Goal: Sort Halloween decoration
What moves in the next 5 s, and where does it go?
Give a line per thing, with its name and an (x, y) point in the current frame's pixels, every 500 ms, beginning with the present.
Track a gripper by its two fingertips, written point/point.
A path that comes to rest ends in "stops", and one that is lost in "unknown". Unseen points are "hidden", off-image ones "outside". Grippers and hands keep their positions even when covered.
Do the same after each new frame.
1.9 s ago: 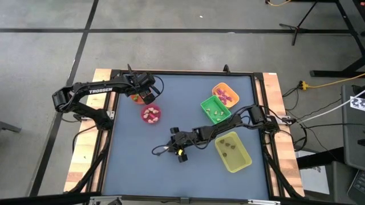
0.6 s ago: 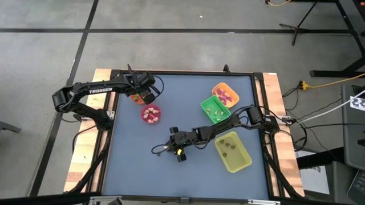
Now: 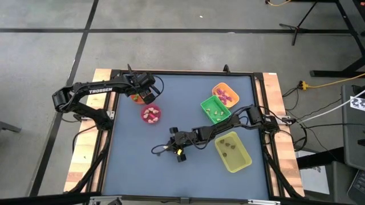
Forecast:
small cream decoration: (165, 147) (158, 129) (154, 117) (153, 114) stops
robot's left gripper: (146, 85)/(149, 89) (146, 84)/(148, 88) (146, 84)/(148, 88) (146, 84)/(148, 88) (152, 81)/(154, 86) (154, 96)/(155, 101) (154, 124)/(153, 129) (162, 146)/(161, 151) (161, 151)/(159, 156) stops
robot's right gripper: (166, 149)/(166, 145) (157, 134)/(157, 131) (155, 118)/(156, 114) (155, 117)/(156, 110) (159, 117)/(160, 110) (181, 109)/(182, 101) (202, 105)/(203, 97) (206, 102)/(207, 94) stops

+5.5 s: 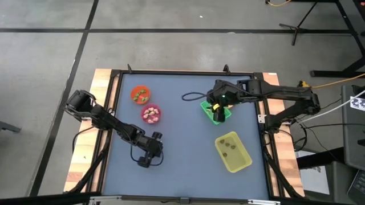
small dark decoration: hidden hidden (188, 138) (218, 141) (232, 147) (231, 150) (230, 152) stops
robot's left gripper: (161, 154)/(160, 156) (175, 149)/(175, 151) (188, 137)/(188, 139) (218, 139)/(218, 142) (231, 145)/(231, 148) (229, 144)/(229, 148) (229, 139)/(229, 146) (226, 129)/(226, 134) (182, 114)/(182, 114) (155, 117)/(155, 117) (151, 125)/(151, 125)
robot's right gripper: (207, 107)/(207, 98) (220, 111)/(221, 103) (229, 118)/(229, 111) (231, 114)/(232, 107) (230, 116)/(231, 109) stops

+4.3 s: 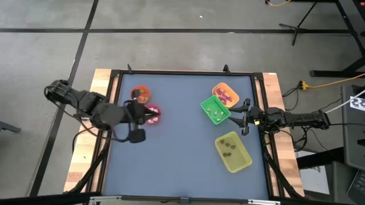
robot's left gripper: (161, 114)/(161, 114) (152, 121)/(152, 121) (147, 124)/(147, 124) (146, 115)/(146, 115) (149, 111)/(149, 111) (148, 113)/(148, 113) (148, 113)/(148, 113) (147, 111)/(147, 111) (145, 111)/(145, 111) stops

